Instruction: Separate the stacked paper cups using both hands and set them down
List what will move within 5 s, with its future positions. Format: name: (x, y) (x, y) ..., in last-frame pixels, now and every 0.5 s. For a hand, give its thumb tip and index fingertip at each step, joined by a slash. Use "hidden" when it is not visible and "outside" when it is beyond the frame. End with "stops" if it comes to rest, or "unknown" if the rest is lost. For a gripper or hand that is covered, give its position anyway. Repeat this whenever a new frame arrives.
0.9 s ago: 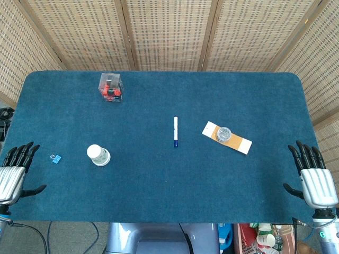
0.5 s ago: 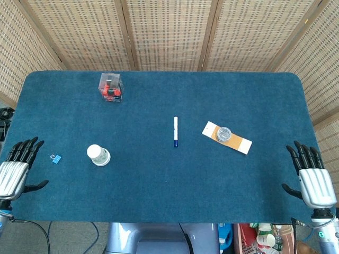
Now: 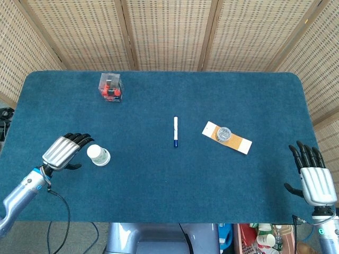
white paper cup with green print: (99, 155) (99, 155) (99, 155) (97, 149) (100, 131) (130, 127) (153, 126) (161, 129) (163, 132) stops
white paper cup with blue flower: (100, 156) (100, 156) (100, 156) (99, 150) (104, 131) (134, 128) (156, 127) (165, 130) (167, 134) (167, 135) (170, 135)
left robot hand: (81, 166)/(94, 140) (89, 163)/(101, 141) (94, 162)/(104, 144) (94, 157)/(99, 139) (97, 138)/(95, 121) (126, 133)/(125, 117) (148, 130)/(148, 114) (157, 133)/(158, 118) (160, 137)/(160, 121) stops
right robot hand: (284, 184)/(289, 145) (287, 183)/(292, 144) (288, 183)/(294, 144) (287, 183)/(293, 144) (265, 175)/(262, 139) (236, 160)/(228, 134) (208, 148)/(198, 127) (187, 142)/(176, 125) (177, 139)/(164, 123) (176, 138)/(165, 126) (178, 138)/(167, 127)

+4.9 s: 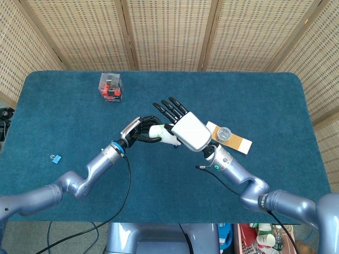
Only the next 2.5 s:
white paper cup with green print: (164, 134) (156, 130) (123, 123) (108, 129) (99, 133) (96, 128)
white paper cup with blue flower: (168, 135) (179, 132) (204, 140) (210, 153) (215, 163) (221, 165)
left robot hand: (161, 139)/(162, 123) (153, 135)/(153, 120) (121, 129)/(121, 114) (104, 137)/(107, 111) (87, 146)/(89, 109) (69, 148)/(62, 107)
right robot hand: (177, 138)/(165, 127) (188, 137)/(177, 125) (214, 142)/(204, 131) (212, 150)/(196, 137) (217, 158)/(198, 137) (242, 161)/(234, 127)

